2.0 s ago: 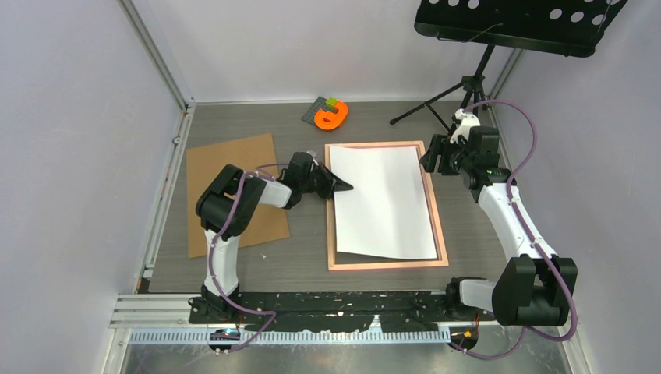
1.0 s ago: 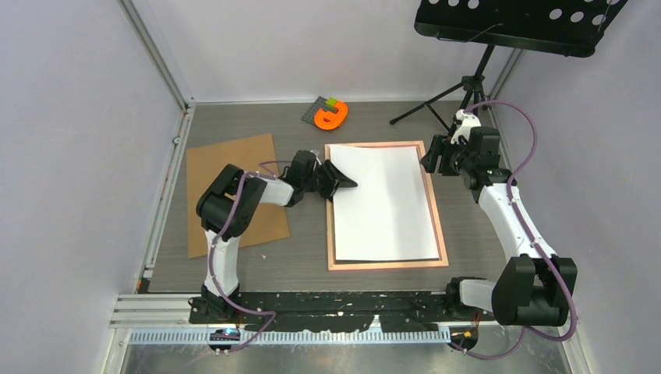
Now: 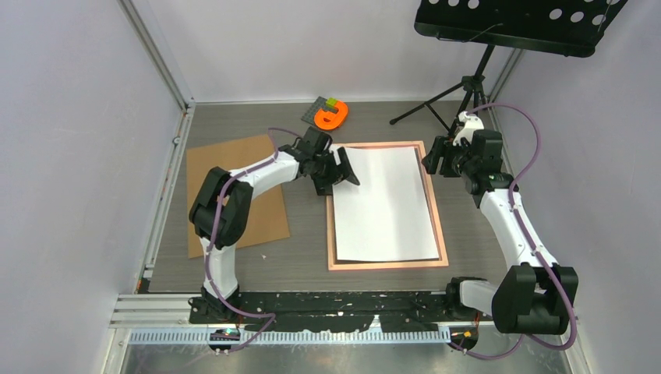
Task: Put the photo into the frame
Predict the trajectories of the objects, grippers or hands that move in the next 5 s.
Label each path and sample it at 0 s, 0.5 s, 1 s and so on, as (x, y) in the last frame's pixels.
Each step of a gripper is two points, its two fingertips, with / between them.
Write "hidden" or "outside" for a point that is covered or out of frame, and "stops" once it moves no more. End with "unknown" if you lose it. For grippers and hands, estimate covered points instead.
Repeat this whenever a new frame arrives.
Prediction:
brown backing board: (234, 194) (234, 194) (234, 194) (234, 194) (234, 194) (234, 194) (234, 194) (234, 194) (235, 193) (237, 187) (244, 174)
robot's left gripper: (339, 193)/(358, 183) (337, 193)/(360, 183) (330, 195)/(354, 187) (284, 177)/(311, 174) (203, 191)/(233, 187) (180, 208)/(207, 201) (186, 215)/(210, 206) (189, 215)/(211, 207) (191, 213)/(211, 205) (191, 199)/(211, 192) (200, 181)/(219, 179)
robot's right gripper: (424, 161)/(444, 161) (424, 161)/(445, 161) (424, 161)/(445, 161) (402, 162)/(425, 159) (325, 163)/(346, 151) (278, 179)/(298, 170) (271, 190)/(290, 184) (265, 192)/(283, 187) (264, 192)/(281, 187) (268, 191)/(285, 186) (274, 188)/(292, 184)

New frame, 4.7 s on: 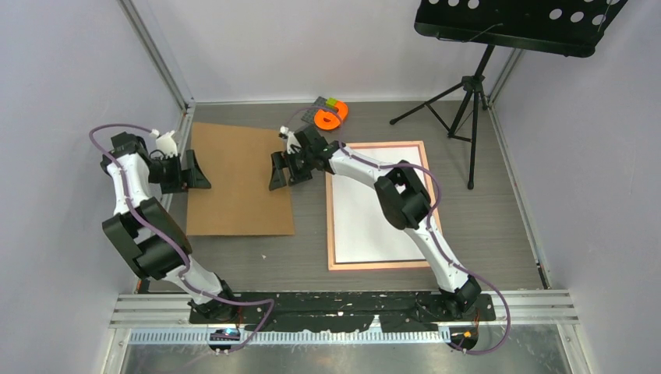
brown backing board: (239, 181) (249, 169) (258, 160) (261, 157) (266, 158) (282, 160) (298, 163) (306, 166) (313, 170) (318, 173) (332, 173)
robot's left gripper: (193, 189)/(212, 184) (207, 167)/(226, 167) (248, 157)/(261, 158) (249, 156)/(260, 156) (257, 154)/(258, 154) (275, 159)/(277, 159) (296, 163)/(302, 166) (308, 165)/(314, 168) (308, 166)/(333, 178) (295, 160)/(324, 174) (273, 147)/(302, 160)
robot's right gripper: (270, 190)/(287, 186) (277, 187)/(294, 183) (277, 197)/(288, 195) (279, 199)/(290, 196) (299, 167)/(314, 166) (305, 136)/(319, 141) (309, 134)/(321, 143) (314, 129)/(325, 138) (319, 135)/(333, 145) (338, 152)/(342, 154) (361, 153)/(361, 154)

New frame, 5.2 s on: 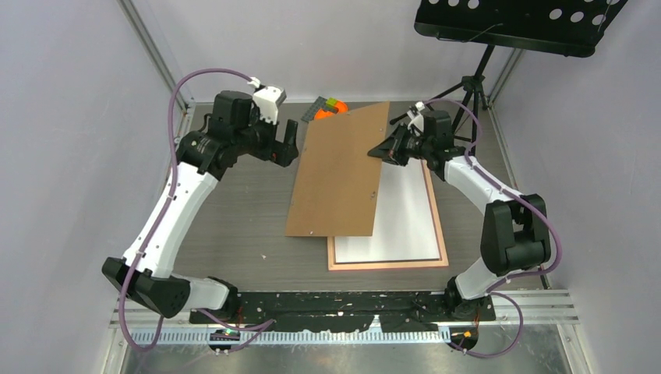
brown backing board: (339, 173) (349, 179) (392, 194) (394, 197) (392, 183) (390, 184) (387, 188) (385, 193) (383, 196) (380, 198) (379, 200)
robot's right gripper: (369, 154)/(370, 154) (388, 158)/(388, 159) (423, 169)/(423, 169) (426, 171)/(426, 171) (426, 159)/(426, 160) (422, 160)/(422, 161) (418, 163)/(418, 164) (416, 167)/(416, 168) (413, 173)/(413, 173) (410, 172)/(411, 172) (409, 176)/(411, 178)

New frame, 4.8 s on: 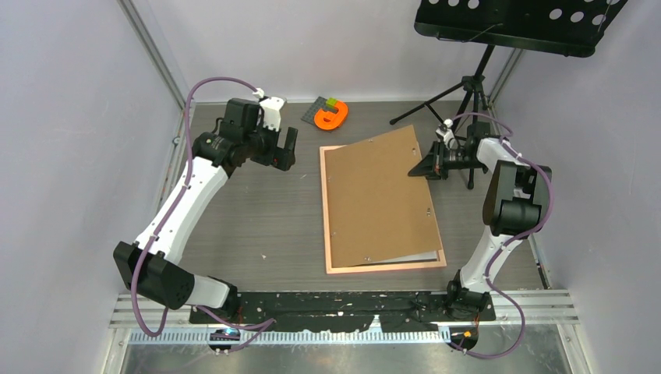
light wooden picture frame: (379, 207) (378, 207) (378, 207) (378, 207) (377, 207) (367, 208) (361, 210) stops
brown backing board: (379, 198) (378, 203) (378, 207) (378, 207) (377, 207) (367, 208) (361, 210) stops
robot's left gripper: (266, 150)/(294, 159) (266, 151)/(294, 160) (270, 159)/(298, 168) (284, 169)/(310, 175) (297, 179)/(323, 184) (304, 176)/(329, 179) (299, 184)/(320, 187) (300, 182)/(315, 184) (303, 180)/(312, 182) stops
robot's right gripper: (409, 174)/(410, 175) (405, 179)/(416, 185) (408, 174)/(430, 174) (415, 184)/(437, 183) (410, 197)/(431, 196) (399, 200)/(417, 198) (394, 203)/(411, 201) stops

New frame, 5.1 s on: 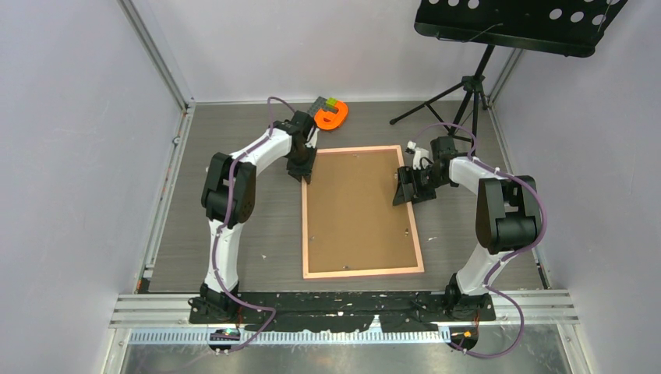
robot's left gripper: (304, 181)/(309, 181) (294, 177)/(313, 181) (282, 198)/(304, 207) (288, 221)/(307, 238) (291, 228)/(310, 246) (298, 226)/(316, 241) (300, 227)/(315, 240) (301, 228)/(314, 239) (302, 229)/(311, 237) (297, 222)/(317, 240) (287, 199)/(311, 209)

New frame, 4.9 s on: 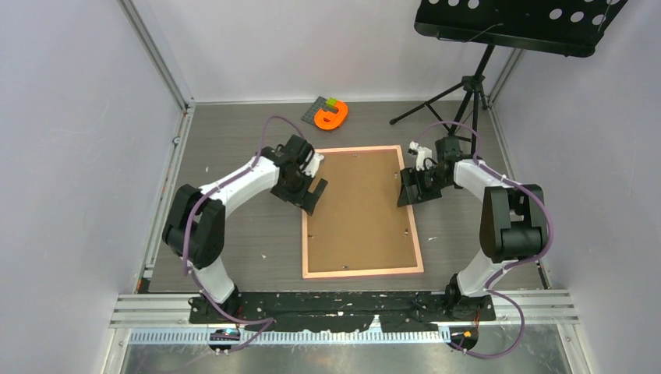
robot's left gripper: (288, 201)/(311, 213) (292, 200)/(311, 205) (298, 205)/(309, 208) (304, 207)/(308, 208) stops
robot's right gripper: (399, 204)/(416, 201) (405, 206)/(422, 200) (408, 213)/(424, 205) (408, 226)/(422, 214) (403, 229)/(417, 217) (403, 229)/(417, 218) (404, 228)/(417, 217) (406, 228)/(417, 216) (408, 229)/(417, 216) (409, 232)/(418, 218) (408, 217)/(423, 204)

